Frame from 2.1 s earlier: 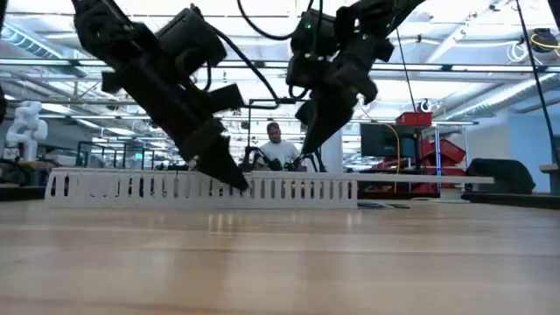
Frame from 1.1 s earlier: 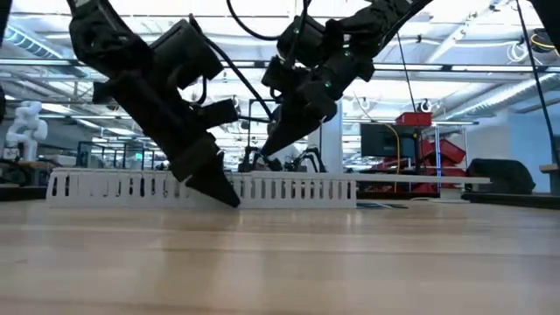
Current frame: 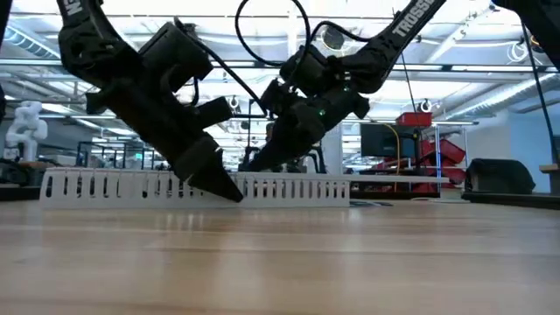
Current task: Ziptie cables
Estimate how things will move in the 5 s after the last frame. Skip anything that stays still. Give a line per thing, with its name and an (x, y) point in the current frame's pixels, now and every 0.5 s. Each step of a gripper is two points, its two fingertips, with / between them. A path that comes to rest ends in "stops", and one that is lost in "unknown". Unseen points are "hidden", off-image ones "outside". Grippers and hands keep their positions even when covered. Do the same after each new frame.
white slotted cable duct: (195, 189) (208, 190) (208, 190) (207, 190) (207, 190) (206, 190) (205, 189) (205, 189) (207, 189) (210, 189) (216, 189)
long white duct cover: (344, 177) (360, 177) (361, 177) (362, 177) (361, 177) (358, 177) (354, 177) (348, 177) (343, 177) (345, 177) (349, 177)
bundle of coloured cables: (231, 201) (247, 202) (248, 202) (249, 202) (249, 202) (247, 202) (245, 201) (244, 201) (244, 201) (247, 201) (253, 201)
left gripper: (239, 201)/(241, 196) (243, 202)/(244, 197) (241, 196)/(242, 191) (237, 191)/(239, 186) (228, 189)/(230, 185) (227, 190)/(229, 185) (228, 192)/(229, 187) (229, 192)/(230, 187) (231, 192)/(232, 187) (232, 193)/(233, 188) (235, 194)/(236, 189)
right gripper: (245, 171)/(249, 171) (240, 171)/(244, 171) (245, 154)/(249, 154) (249, 141)/(254, 142) (253, 149)/(257, 150) (252, 157)/(256, 158) (249, 166)/(254, 166) (242, 170)/(247, 171) (236, 157)/(241, 159) (241, 148)/(246, 150) (240, 171)/(245, 171)

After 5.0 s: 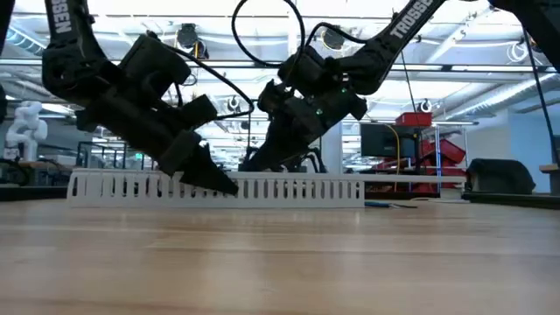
long white duct cover: (349, 177) (347, 177) (350, 176) (349, 176) (345, 176) (337, 176) (336, 176) (345, 176) (338, 176) stops
left gripper: (235, 194)/(236, 189) (232, 195)/(233, 189) (210, 187)/(213, 183) (216, 188)/(218, 183) (219, 189)/(220, 184) (219, 191)/(221, 186) (218, 193)/(218, 186) (206, 193)/(204, 181) (199, 205)/(197, 193) (203, 204)/(202, 196) (204, 204)/(204, 197)
right gripper: (240, 171)/(245, 171) (239, 171)/(244, 171) (239, 171)/(244, 171) (238, 171)/(244, 171) (234, 170)/(239, 171) (220, 169)/(225, 171) (208, 169)/(214, 170) (208, 168)/(214, 169) (212, 165)/(218, 165) (235, 148)/(240, 148) (243, 139)/(248, 140)

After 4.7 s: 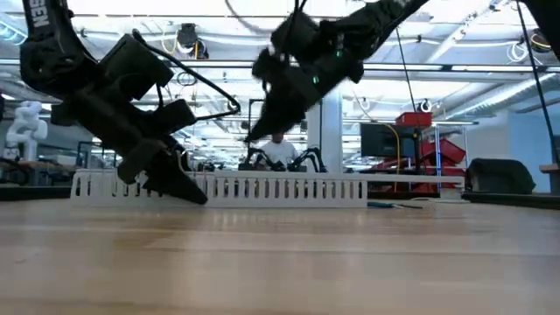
long white duct cover: (339, 176) (336, 176) (333, 176) (331, 176) (326, 176) (321, 176) (324, 176) (328, 175) stops
left gripper: (204, 204)/(204, 197) (204, 204)/(204, 197) (205, 204)/(205, 197) (206, 204)/(206, 197) (205, 204)/(205, 197) (201, 199)/(201, 189) (193, 191)/(193, 178) (188, 191)/(189, 180) (183, 191)/(185, 182) (182, 193)/(183, 185) (181, 195)/(183, 188)
right gripper: (244, 141)/(248, 141) (243, 139)/(247, 139) (241, 136)/(246, 137) (240, 134)/(244, 136) (228, 170)/(233, 171) (211, 170)/(216, 171) stops

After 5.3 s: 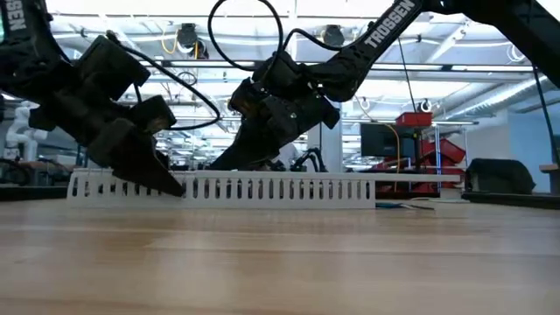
white slotted cable duct: (221, 190) (222, 189) (223, 189) (228, 190) (230, 190) (229, 190) (228, 189) (230, 189) (234, 190) stops
long white duct cover: (328, 175) (328, 175) (328, 175) (337, 175) (340, 175) (335, 175) (333, 175) (336, 175) (342, 175) stops
bundle of coloured cables: (263, 202) (260, 202) (258, 201) (265, 202) (267, 202) (266, 202) (265, 201) (267, 202) (272, 202) stops
left gripper: (181, 196)/(183, 190) (187, 196)/(188, 190) (193, 196)/(193, 190) (190, 197)/(190, 191) (190, 197)/(191, 191) (191, 197)/(192, 191) (193, 197)/(194, 191) (194, 194)/(195, 188) (196, 186)/(199, 180) (200, 183)/(202, 178) (204, 188)/(206, 183)
right gripper: (208, 169)/(213, 170) (208, 169)/(213, 170) (208, 169)/(213, 170) (219, 169)/(224, 170) (221, 168)/(226, 170) (212, 169)/(218, 169) (207, 165)/(212, 166) (206, 159)/(211, 160) (211, 152)/(216, 155) (217, 151)/(221, 154) (223, 157)/(228, 160)

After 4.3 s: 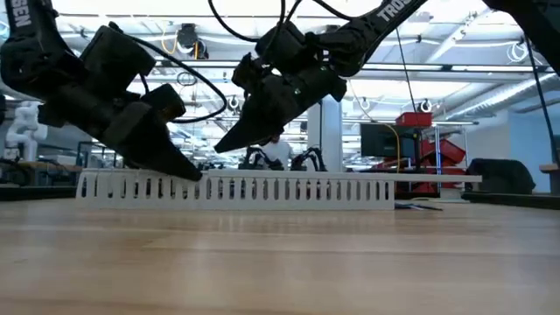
white slotted cable duct: (235, 190) (236, 190) (237, 190) (237, 190) (234, 190) (231, 190) (227, 190) (225, 190) (224, 190) (230, 190) (235, 190)
long white duct cover: (345, 175) (345, 175) (345, 175) (346, 175) (339, 175) (333, 175) (327, 175) (325, 175) (324, 175) (334, 175) (340, 175)
bundle of coloured cables: (275, 203) (275, 203) (275, 203) (276, 203) (272, 203) (269, 202) (265, 202) (263, 202) (262, 202) (271, 203) (278, 203)
left gripper: (198, 181)/(200, 176) (202, 186)/(204, 181) (207, 192)/(209, 186) (212, 197)/(213, 191) (210, 184)/(210, 178) (207, 172)/(208, 166) (190, 173)/(192, 168) (190, 151)/(200, 142) (181, 145)/(196, 140) (187, 170)/(196, 166) (185, 182)/(190, 178)
right gripper: (214, 149)/(219, 151) (220, 155)/(225, 157) (227, 161)/(232, 163) (233, 167)/(238, 169) (221, 167)/(227, 169) (210, 166)/(215, 168) (203, 165)/(208, 167) (211, 147)/(216, 150) (247, 153)/(251, 155) (273, 165)/(278, 166) (276, 168)/(281, 169)

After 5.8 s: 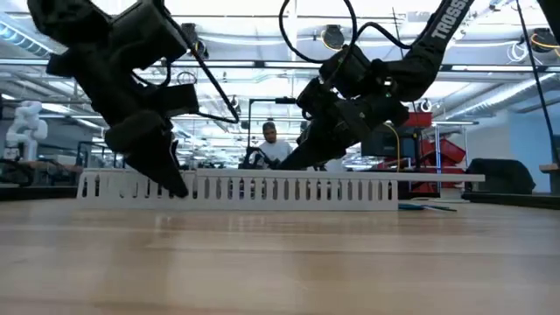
white slotted cable duct: (237, 191) (233, 190) (230, 190) (226, 190) (225, 190) stops
long white duct cover: (341, 175) (331, 175) (318, 175) (305, 175) (302, 175) (302, 175) (302, 175) (301, 175) (295, 175) (290, 174) (289, 174)
bundle of coloured cables: (280, 203) (272, 203) (268, 203) (263, 202) (263, 202) (263, 202) (263, 202) (262, 202) (261, 202) (257, 201) (256, 201)
left gripper: (183, 197)/(186, 190) (182, 205)/(185, 198) (182, 204)/(184, 197) (181, 202)/(184, 196) (175, 196)/(178, 190) (167, 188)/(170, 181) (160, 185)/(165, 179) (162, 203)/(166, 197) stops
right gripper: (276, 169)/(281, 170) (257, 146)/(263, 150) (226, 156)/(232, 158) (195, 165)/(201, 167) (186, 167)/(192, 169) (182, 167)/(188, 168) (179, 166)/(185, 168) (178, 166)/(184, 168) (173, 160)/(179, 162) (181, 128)/(187, 132) (199, 141)/(204, 144)

